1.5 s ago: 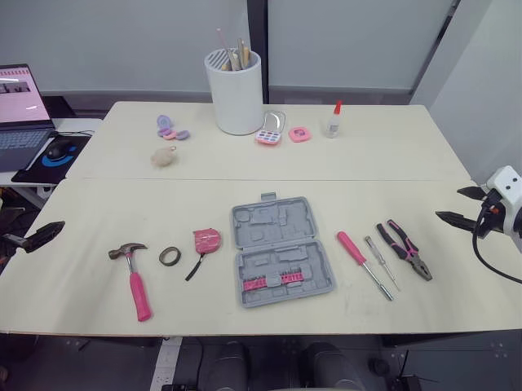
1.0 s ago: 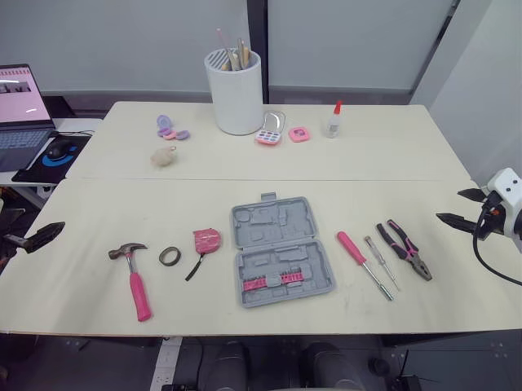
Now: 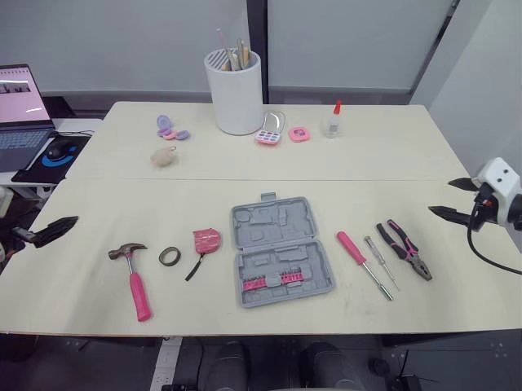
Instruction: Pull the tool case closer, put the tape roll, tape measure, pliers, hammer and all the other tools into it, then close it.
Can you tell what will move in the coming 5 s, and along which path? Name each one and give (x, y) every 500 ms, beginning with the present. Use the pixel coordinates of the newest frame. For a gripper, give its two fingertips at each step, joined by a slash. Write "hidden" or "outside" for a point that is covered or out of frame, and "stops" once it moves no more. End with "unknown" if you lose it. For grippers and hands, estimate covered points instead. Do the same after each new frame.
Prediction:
grey tool case: (281, 251) (281, 251) (281, 251) (281, 251) (281, 253) (282, 260) (283, 276) (283, 286) (283, 292) (282, 297) (282, 298)
left gripper: (38, 201)/(78, 217) (110, 219)/(136, 229) (182, 236)/(194, 241) (231, 247)/(234, 248) (241, 247)/(244, 248) (242, 253)/(245, 254) (242, 267)/(245, 269) (241, 276)/(244, 278) (241, 281)/(244, 282) (240, 285)/(243, 287) (238, 286)/(241, 288)
right gripper: (448, 183)/(427, 207) (400, 203)/(386, 218) (352, 222)/(345, 229) (321, 235)/(318, 237) (318, 240)/(314, 241) (321, 252)/(318, 253) (324, 267)/(321, 269) (325, 277)/(322, 279) (325, 283)/(322, 285) (325, 286)/(322, 288) (328, 287)/(324, 288)

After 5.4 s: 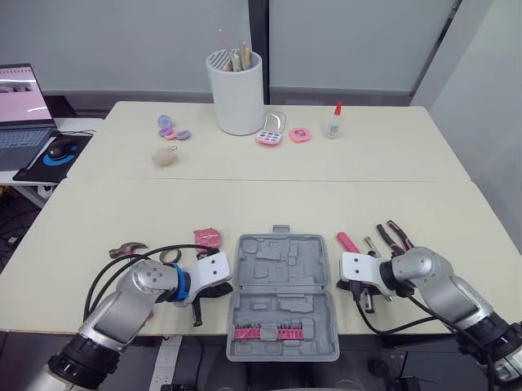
black tape roll: (170, 256) (170, 256) (170, 256) (170, 256) (170, 256) (170, 256) (170, 256) (170, 256) (170, 256) (187, 240) (234, 238)
left gripper: (230, 287)/(233, 289) (169, 269)/(182, 276) (109, 252)/(130, 263) (48, 235)/(78, 249) (74, 254)/(102, 272) (81, 265)/(108, 285) (132, 258)/(148, 276) (167, 255)/(175, 267) (173, 257)/(178, 261) (190, 242)/(194, 246) (237, 239)/(241, 243)
right gripper: (339, 283)/(336, 285) (381, 258)/(373, 268) (423, 233)/(410, 250) (465, 209)/(447, 233) (357, 181)/(347, 217) (280, 182)/(276, 234) (282, 193)/(277, 242) (283, 201)/(277, 249) (284, 204)/(278, 251) (287, 217)/(283, 263) (291, 225)/(286, 270)

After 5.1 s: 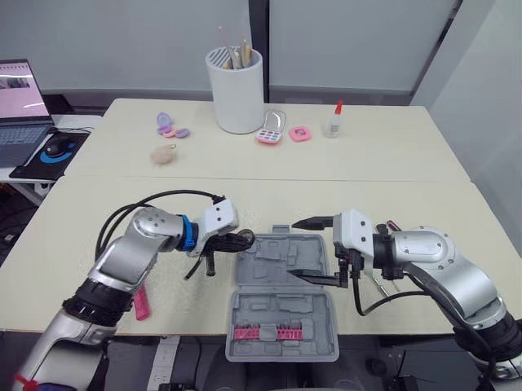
left gripper: (247, 239)/(251, 244) (252, 246)/(256, 251) (253, 248)/(257, 252) (252, 247)/(256, 252) (251, 247)/(255, 252) (251, 246)/(255, 251) (251, 246)/(255, 251) (254, 244)/(255, 254) (258, 235)/(261, 243) (257, 241)/(261, 246) (256, 243)/(260, 248)
right gripper: (291, 226)/(286, 270) (292, 226)/(287, 270) (294, 226)/(287, 270) (294, 226)/(288, 270) (294, 227)/(288, 271) (294, 227)/(288, 271) (295, 228)/(288, 272) (296, 231)/(290, 274) (297, 228)/(290, 271) (300, 225)/(294, 268) (303, 225)/(296, 267)

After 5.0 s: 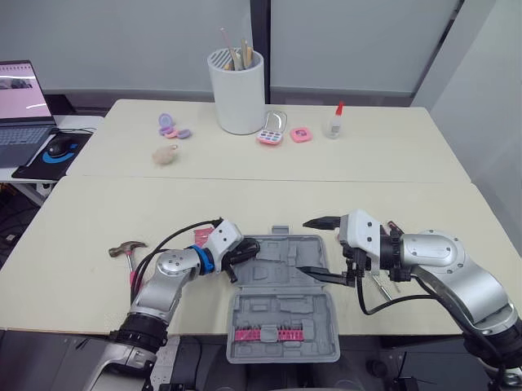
left gripper: (256, 243)/(260, 248) (173, 206)/(186, 229) (28, 234)/(59, 248) (18, 238)/(51, 250) (34, 231)/(66, 246) (51, 224)/(81, 241) (137, 241)/(161, 263) (182, 252)/(211, 266) (195, 252)/(223, 259) (200, 254)/(209, 256) (198, 262)/(202, 264)
right gripper: (303, 225)/(296, 267) (379, 189)/(367, 224) (461, 206)/(443, 231) (470, 209)/(451, 233) (455, 204)/(437, 230) (440, 200)/(423, 227) (330, 193)/(326, 233) (305, 193)/(303, 237) (307, 192)/(303, 235) (308, 192)/(304, 235) (306, 198)/(303, 241)

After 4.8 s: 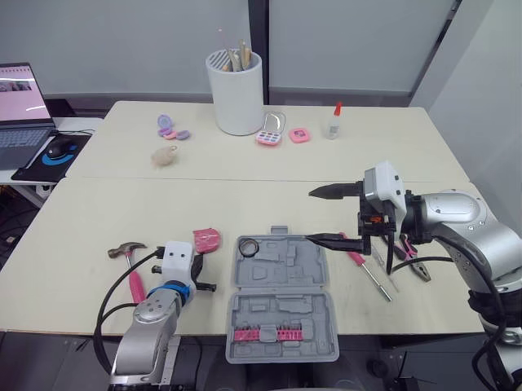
pink tape measure: (207, 241) (198, 261) (196, 288) (196, 296) (197, 295) (197, 295) (197, 295) (197, 295) (198, 294) (203, 285) (245, 268)
left gripper: (199, 253)/(203, 254) (197, 276)/(200, 278) (193, 306)/(196, 308) (173, 313)/(191, 330) (164, 289)/(183, 326) (172, 275)/(183, 317) (181, 274)/(187, 314) (189, 274)/(192, 312) (194, 276)/(195, 309) (199, 267)/(199, 304) (241, 248)/(242, 288)
right gripper: (308, 194)/(305, 236) (302, 204)/(301, 248) (299, 207)/(297, 251) (296, 208)/(295, 251) (294, 208)/(295, 252) (294, 210)/(297, 254) (296, 213)/(297, 258) (297, 215)/(298, 261) (300, 217)/(300, 262) (319, 218)/(319, 257) (308, 236)/(311, 253)

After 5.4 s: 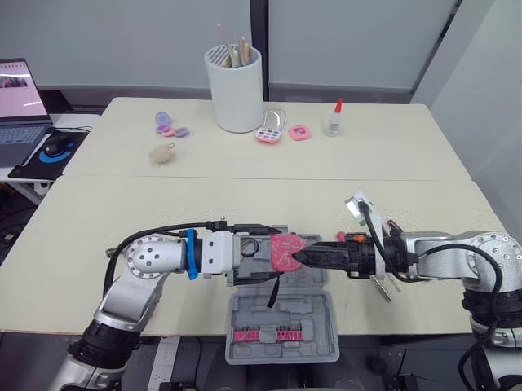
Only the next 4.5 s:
pink tape measure: (287, 253) (289, 253) (294, 255) (324, 270) (355, 295) (350, 302) stops
left gripper: (282, 231)/(284, 273) (285, 232)/(287, 272) (285, 232)/(288, 276) (282, 244)/(286, 298) (275, 266)/(278, 327) (273, 271)/(276, 331) (275, 270)/(279, 330) (276, 272)/(278, 332) (274, 275)/(276, 336) (273, 276)/(275, 336)
right gripper: (292, 255)/(299, 251) (288, 250)/(292, 251) (296, 251)/(298, 251) (326, 265)/(328, 266) (356, 289)/(358, 290) (352, 295)/(354, 297) (365, 283)/(365, 301) (361, 277)/(366, 315) (352, 283)/(359, 323) (349, 284)/(354, 323)

